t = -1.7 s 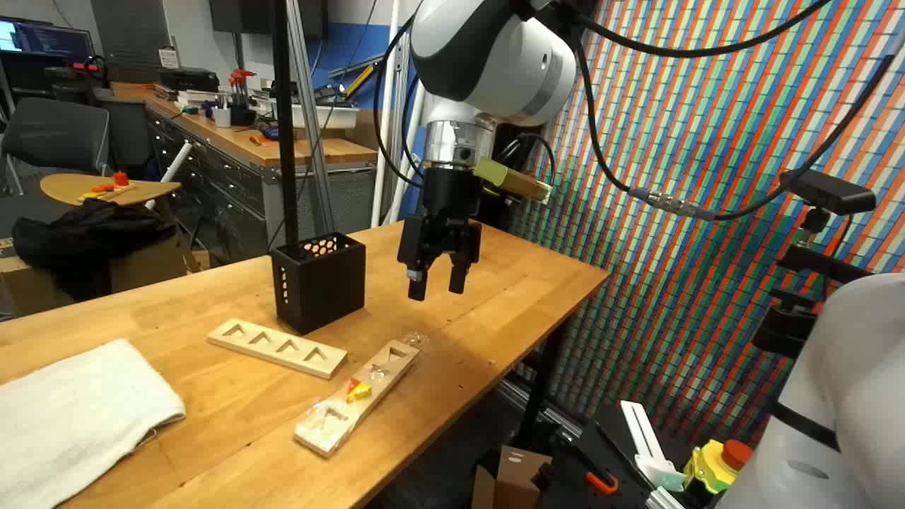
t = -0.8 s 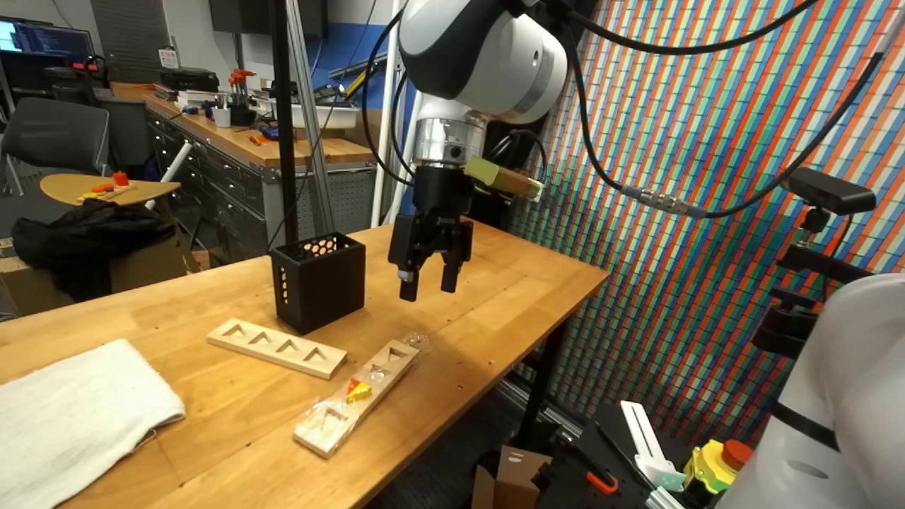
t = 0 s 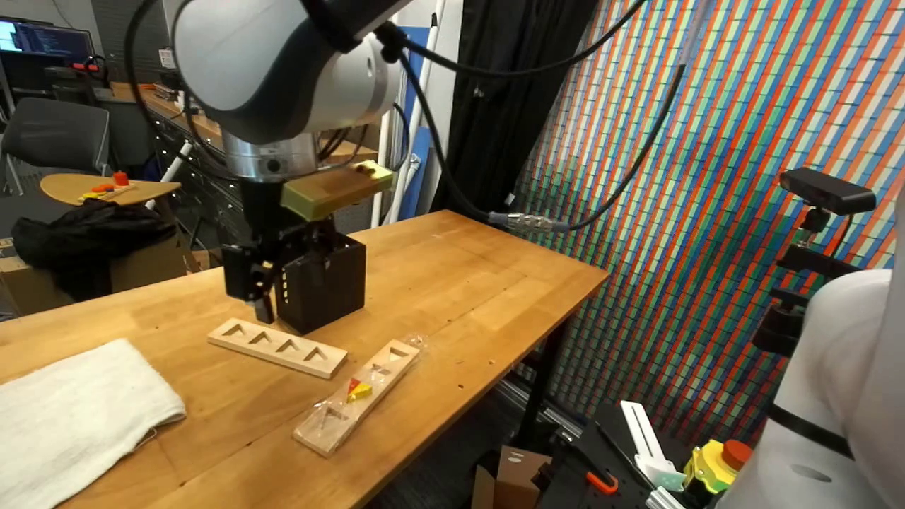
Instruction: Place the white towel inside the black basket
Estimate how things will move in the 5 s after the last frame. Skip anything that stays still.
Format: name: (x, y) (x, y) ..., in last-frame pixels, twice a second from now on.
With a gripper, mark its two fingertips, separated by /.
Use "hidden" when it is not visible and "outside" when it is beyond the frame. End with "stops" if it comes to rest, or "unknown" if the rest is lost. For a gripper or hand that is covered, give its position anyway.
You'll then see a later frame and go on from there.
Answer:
white towel: (74, 421) (74, 421) (74, 421) (74, 422) (72, 426) (71, 429) (79, 414) (151, 343) (257, 249) (309, 233) (312, 252)
gripper: (319, 285)/(271, 318) (213, 296)/(150, 335) (134, 332)/(58, 378) (112, 368)/(37, 418) (103, 392)/(50, 428) (72, 412)/(61, 420) (80, 398)/(78, 399) (143, 315)/(142, 316) (245, 236)/(245, 237) (305, 215)/(304, 216) (328, 240)/(328, 240)

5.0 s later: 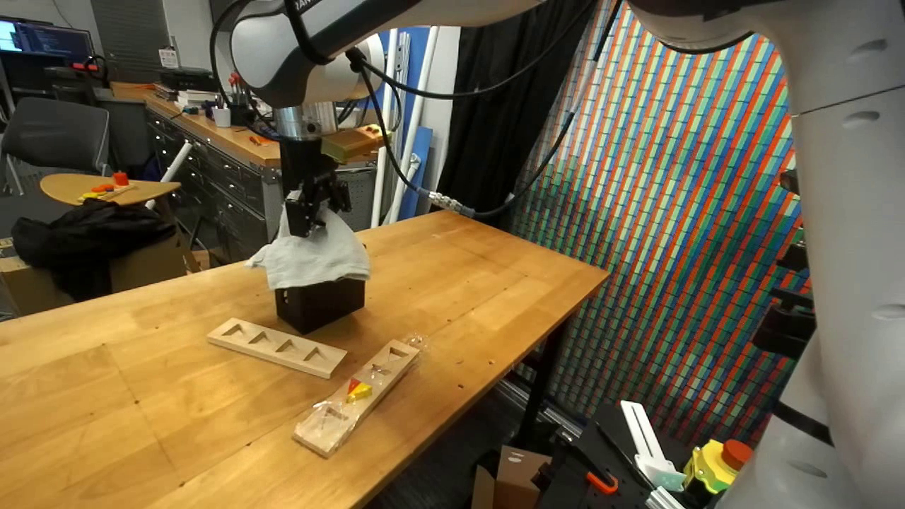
gripper: (328, 240)/(328, 240) (329, 254)/(328, 255) (323, 260)/(322, 260) (325, 260)/(322, 262) (332, 248)/(313, 260) (342, 216)/(315, 233) (324, 212)/(307, 223) (311, 229)/(311, 229) (322, 237)/(322, 237) (320, 257)/(319, 257) (330, 291)/(329, 291)

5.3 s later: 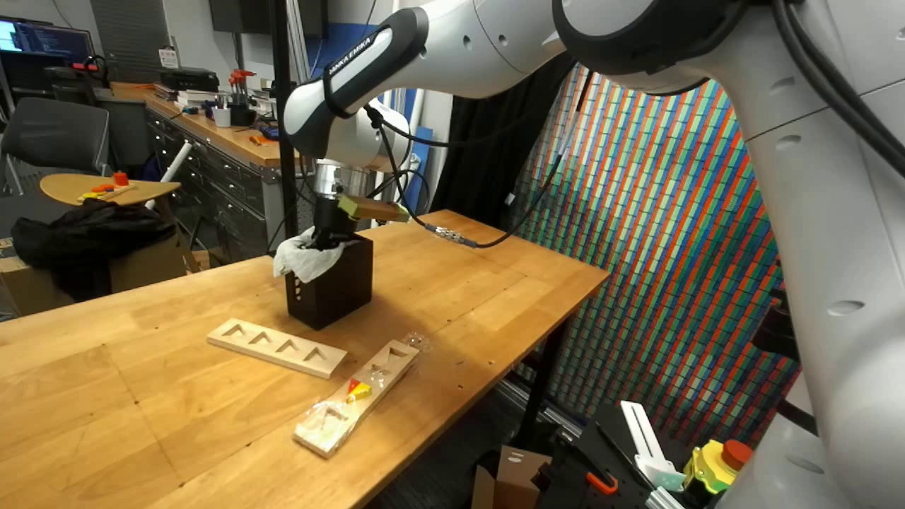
gripper: (327, 297)/(327, 297) (327, 286)/(326, 286) (327, 244)/(327, 244) (332, 230)/(332, 230) (330, 227)/(329, 228) (326, 220)/(326, 220) (319, 219)/(319, 220) (315, 230)/(315, 230) stops

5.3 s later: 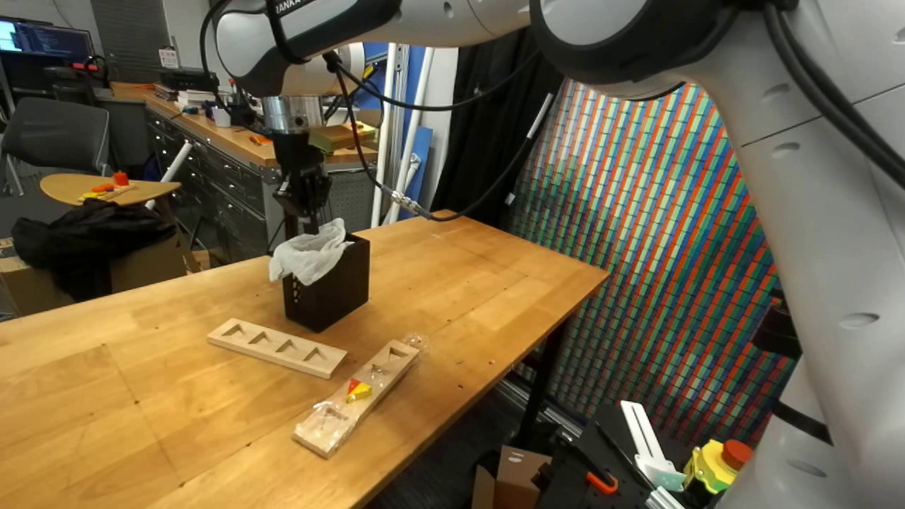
gripper: (314, 233)/(313, 233) (313, 236)/(313, 236) (318, 240)/(318, 240) (324, 253)/(323, 253) (327, 268)/(326, 268) (329, 278)/(329, 278) (331, 288)/(330, 288) (331, 286)/(331, 286) (338, 257)/(338, 257) (324, 248)/(324, 248) (303, 252)/(302, 252)

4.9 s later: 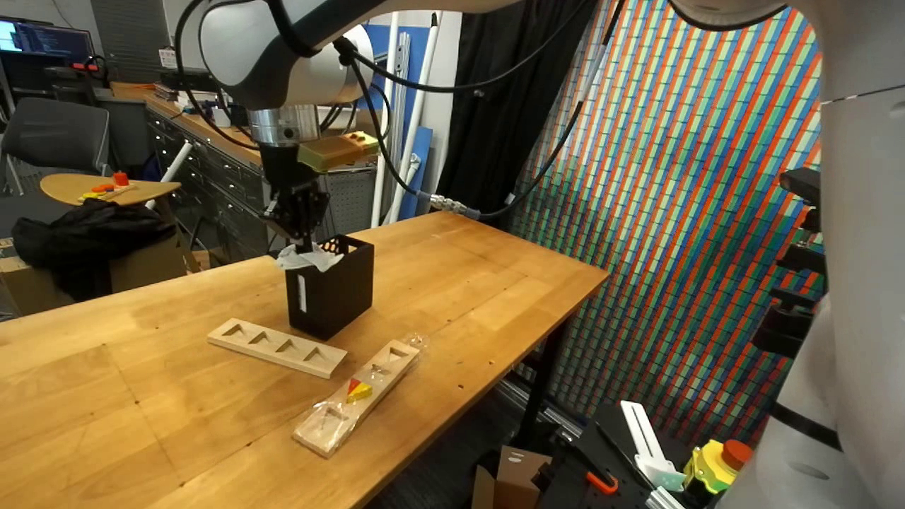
gripper: (307, 255)/(306, 255) (297, 239)/(297, 239) (287, 247)/(287, 247) (294, 254)/(293, 255) (306, 255)/(305, 256) (315, 256)/(315, 256) (319, 256)/(318, 256) (320, 258)/(320, 258) (328, 261)/(328, 261) (332, 265)/(332, 266) (329, 271)/(329, 271)

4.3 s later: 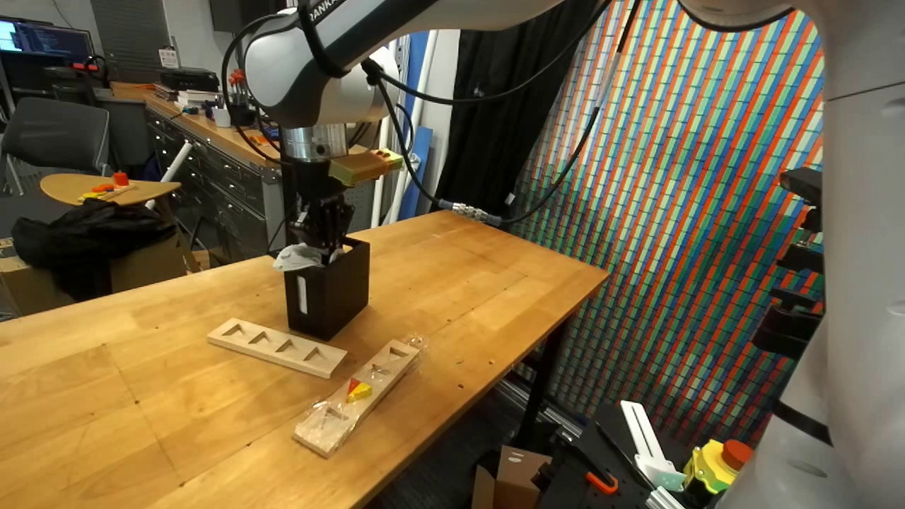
gripper: (331, 264)/(331, 265) (330, 268)/(330, 268) (327, 276)/(327, 276) (328, 277)/(327, 277) (324, 270)/(323, 270) (301, 246)/(301, 246) (265, 254)/(265, 255) (250, 271)/(250, 271) (262, 285)/(261, 286) (262, 292)/(262, 293) (272, 281)/(271, 281)

